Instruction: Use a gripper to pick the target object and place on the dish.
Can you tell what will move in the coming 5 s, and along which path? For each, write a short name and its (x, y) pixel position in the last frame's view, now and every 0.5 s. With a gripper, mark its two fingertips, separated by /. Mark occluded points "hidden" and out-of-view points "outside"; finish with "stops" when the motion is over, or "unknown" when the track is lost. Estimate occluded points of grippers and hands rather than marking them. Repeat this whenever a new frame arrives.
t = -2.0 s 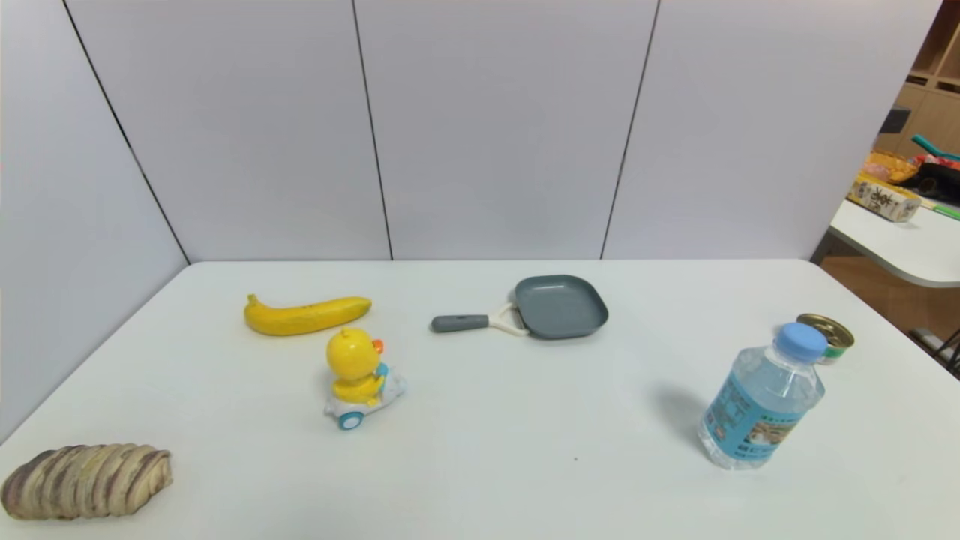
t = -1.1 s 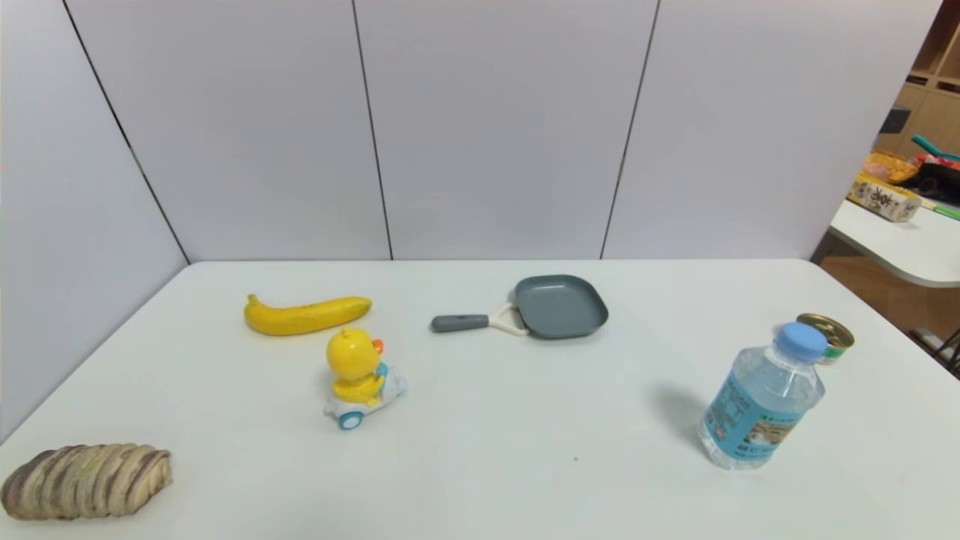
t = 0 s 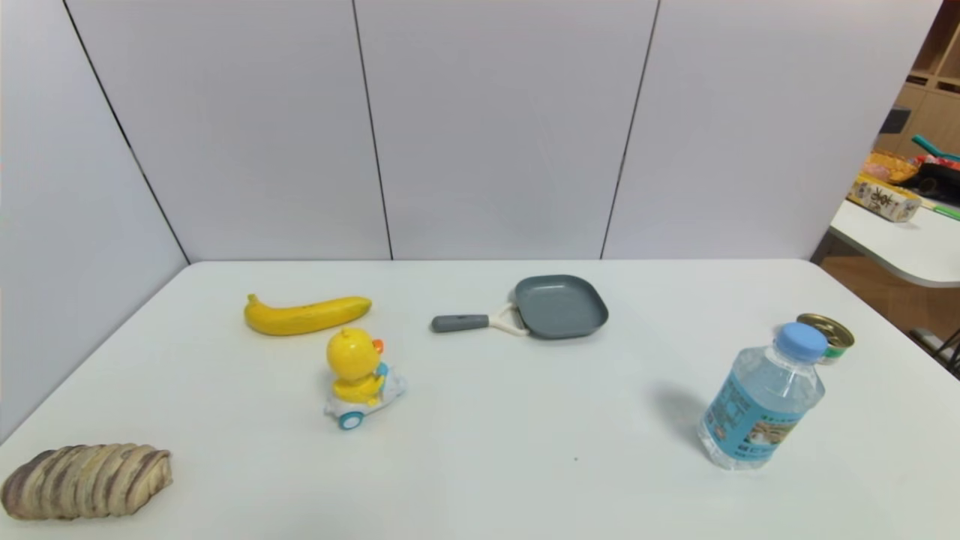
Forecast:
robot's left gripper: outside outside (86, 397)/(176, 452) (246, 346)/(311, 395) (276, 353)/(339, 398) (280, 361)/(343, 404) (309, 361)/(368, 402) (332, 346)/(389, 383) (345, 338)/(401, 370) (350, 338)/(405, 369) (363, 346)/(391, 361)

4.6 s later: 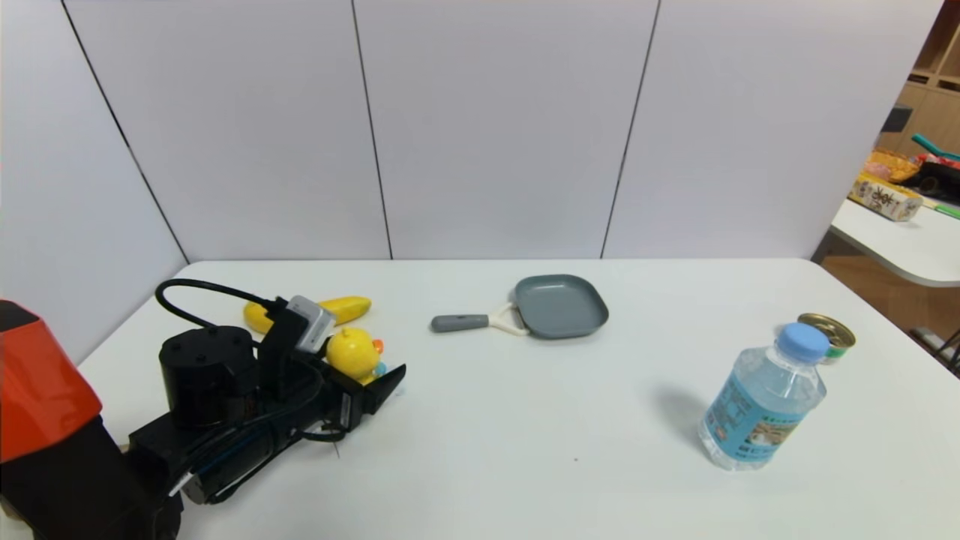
yellow toy duck on wheels: (362, 380) (358, 373) (357, 362) (360, 343) (403, 294) (503, 266) (549, 274) (559, 272) (561, 277) (562, 283) (568, 287)
robot's left gripper: (352, 339)/(403, 368) (363, 346)/(391, 361) (366, 341)/(386, 352) (367, 326)/(381, 332) (415, 280)/(428, 286) (512, 256)/(525, 264) (554, 266)/(565, 274) (564, 260)/(575, 267) (565, 267)/(576, 274) (565, 272)/(576, 279) (554, 266)/(587, 288)

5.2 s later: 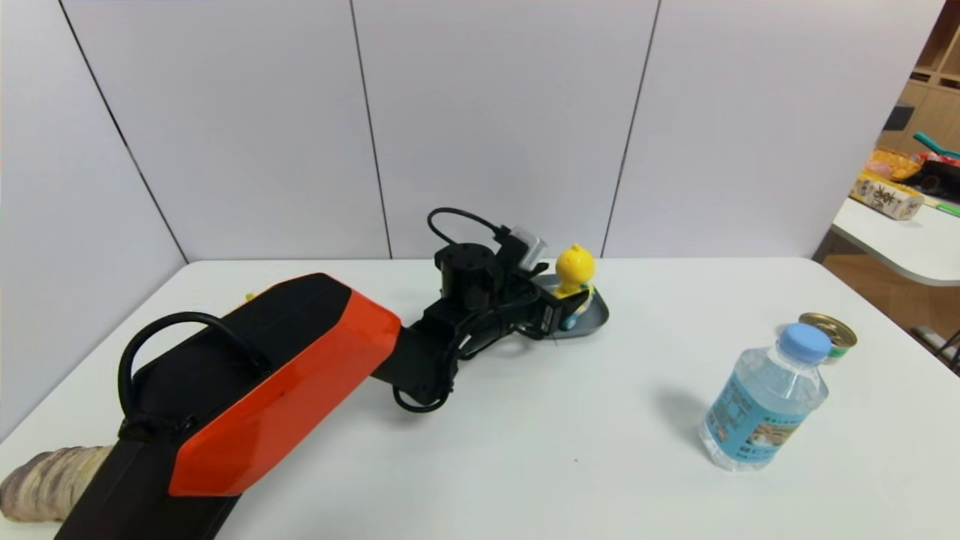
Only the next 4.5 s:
robot's left gripper: (550, 266)/(588, 292) (520, 264)/(570, 303) (357, 301)/(421, 358) (121, 359)/(210, 408) outside/(105, 474) (11, 504)/outside outside outside stops

